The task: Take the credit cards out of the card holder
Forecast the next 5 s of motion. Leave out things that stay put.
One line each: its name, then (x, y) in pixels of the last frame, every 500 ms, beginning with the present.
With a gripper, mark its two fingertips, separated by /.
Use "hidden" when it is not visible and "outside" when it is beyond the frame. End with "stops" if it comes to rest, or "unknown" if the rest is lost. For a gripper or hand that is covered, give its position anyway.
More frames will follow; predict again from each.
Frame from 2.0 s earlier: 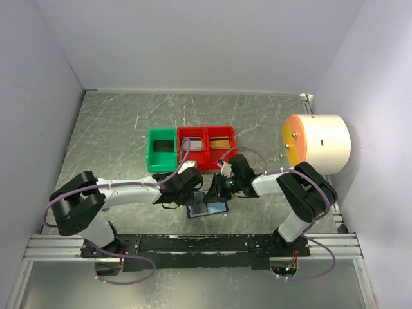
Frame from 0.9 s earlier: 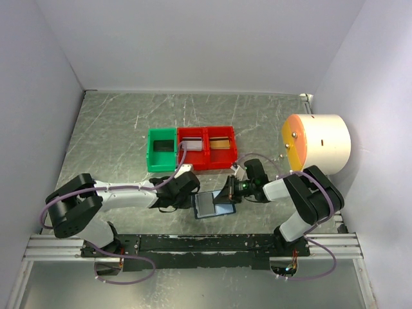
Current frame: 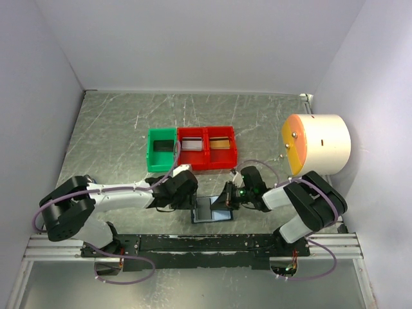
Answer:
blue card holder: (212, 209) (205, 212) (207, 212) (211, 209) (218, 205) stops
black credit card: (203, 209) (197, 211) (197, 211) (202, 209) (210, 205) (211, 207) stops
robot's left gripper: (184, 206)/(197, 206) (182, 211)/(191, 210) (187, 212)/(188, 211) (186, 211)/(186, 211) (185, 211)/(185, 211) (199, 194)/(209, 194) (201, 199)/(214, 202) stops
robot's right gripper: (211, 207)/(211, 208) (203, 210)/(203, 211) (204, 210)/(204, 210) (212, 204)/(212, 204) (219, 202)/(219, 203) (219, 205)/(219, 206) (219, 204)/(219, 204) (219, 204)/(219, 204) (219, 204)/(219, 204) (222, 202)/(223, 202) (221, 202)/(223, 203)

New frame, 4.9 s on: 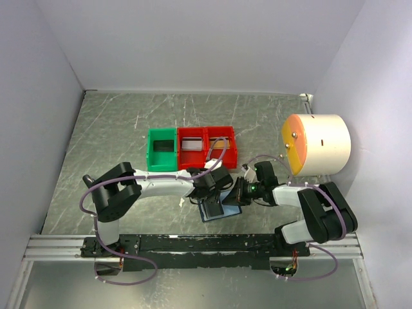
blue card holder: (220, 205) (219, 205) (219, 206) (221, 205) (223, 205) (223, 205) (224, 205) (225, 205) (225, 205) (222, 207) (206, 210)
black credit card: (214, 206) (213, 206) (212, 206) (215, 207) (218, 207) (218, 207) (219, 207) (221, 206) (221, 206) (215, 209) (197, 210)
robot's left gripper: (202, 198)/(214, 200) (203, 198)/(214, 200) (202, 198)/(214, 201) (201, 200)/(213, 202) (198, 200)/(212, 203) (200, 206)/(211, 208) (201, 209)/(211, 211) (203, 209)/(211, 211) (203, 210)/(211, 211) (196, 210)/(204, 211) (169, 200)/(182, 199)
robot's right gripper: (222, 202)/(223, 203) (218, 204)/(220, 206) (218, 205)/(218, 206) (222, 203)/(223, 203) (225, 201)/(225, 202) (224, 202)/(225, 203) (225, 202)/(225, 203) (228, 201)/(228, 201) (225, 202)/(229, 204) (220, 208)/(220, 208) (205, 210)/(205, 210)

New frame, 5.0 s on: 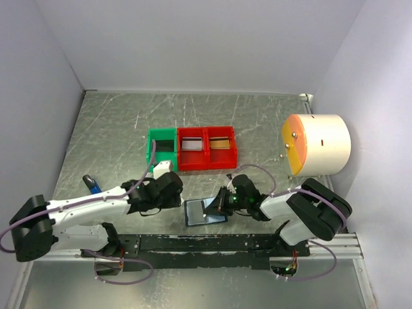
blue card holder: (206, 211) (208, 204) (210, 205) (214, 204) stops
black credit card: (197, 211) (202, 203) (205, 204) (210, 203) (214, 203) (216, 202) (217, 201) (217, 200) (220, 192) (223, 181) (214, 171)
robot's left gripper: (168, 201)/(180, 200) (197, 204)/(207, 205) (200, 206)/(208, 206) (202, 205)/(210, 205) (205, 205)/(211, 205) (205, 205)/(208, 205) (207, 205)/(209, 205) (209, 205)/(211, 205) (207, 204)/(210, 205) (191, 196)/(204, 197) (138, 162)/(158, 157)
robot's right gripper: (204, 211)/(205, 211) (208, 204)/(208, 205) (211, 204)/(211, 205) (216, 203)/(217, 204) (219, 204)/(221, 205) (217, 202)/(217, 202) (220, 201)/(221, 202) (216, 200)/(218, 201) (223, 190)/(223, 190) (225, 179)/(226, 179) (214, 171)/(215, 171)

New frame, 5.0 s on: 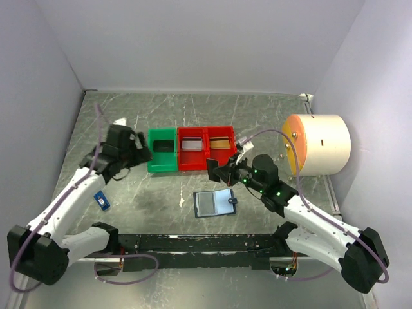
black credit card: (213, 170) (195, 141) (160, 144) hidden hidden hidden hidden hidden hidden hidden hidden
robot's left gripper: (132, 161)/(152, 155) (108, 164)/(128, 157) (100, 163)/(120, 155) (92, 164)/(114, 154) (90, 164)/(112, 153) (89, 165)/(110, 154) stops
robot's right gripper: (214, 169)/(214, 169) (197, 142)/(197, 142) (164, 143)/(164, 142) (157, 144)/(158, 143) (160, 142)/(161, 141) (162, 139)/(162, 138) (166, 141)/(166, 140) (167, 140)/(167, 138) (167, 145)/(168, 142) (168, 148)/(169, 140) (167, 148)/(170, 138)

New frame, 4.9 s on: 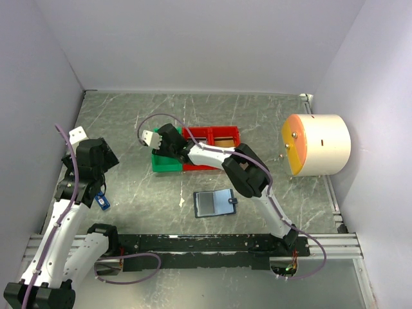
robot's left gripper: (87, 166)/(108, 155) (87, 166)/(108, 155) (88, 166)/(109, 155) (91, 166)/(113, 156) (92, 166)/(114, 156) (96, 166)/(117, 157) (98, 165)/(119, 157) (98, 165)/(119, 157) (98, 165)/(119, 157) (121, 163)/(138, 157) (183, 197)/(193, 197)
robot's right gripper: (167, 148)/(170, 138) (164, 142)/(168, 132) (191, 133)/(208, 125) (204, 174)/(219, 174) (198, 196)/(210, 196) (198, 199)/(210, 198) (195, 199)/(211, 198) (199, 199)/(216, 198) (200, 200)/(212, 198) (199, 196)/(210, 197) (199, 195)/(210, 196)

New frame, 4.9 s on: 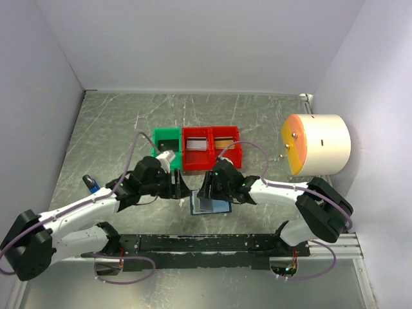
blue card holder: (210, 201) (210, 201) (210, 201) (206, 201) (196, 199) (190, 199) (183, 199) stops
robot's left gripper: (180, 192)/(191, 192) (192, 205)/(202, 205) (201, 207)/(206, 207) (205, 205)/(205, 205) (185, 205)/(185, 205) (178, 203)/(178, 203) (180, 203)/(188, 204) (189, 204)/(201, 206) (174, 200)/(188, 200) (167, 197)/(180, 195) (174, 197)/(186, 195)
robot's right gripper: (199, 195)/(210, 196) (199, 195)/(210, 196) (200, 195)/(210, 196) (200, 194)/(213, 195) (205, 186)/(220, 188) (195, 191)/(208, 193) (197, 188)/(211, 192) (208, 185)/(222, 190) (199, 186)/(208, 187) (185, 189)/(189, 189) (195, 196)/(198, 196)

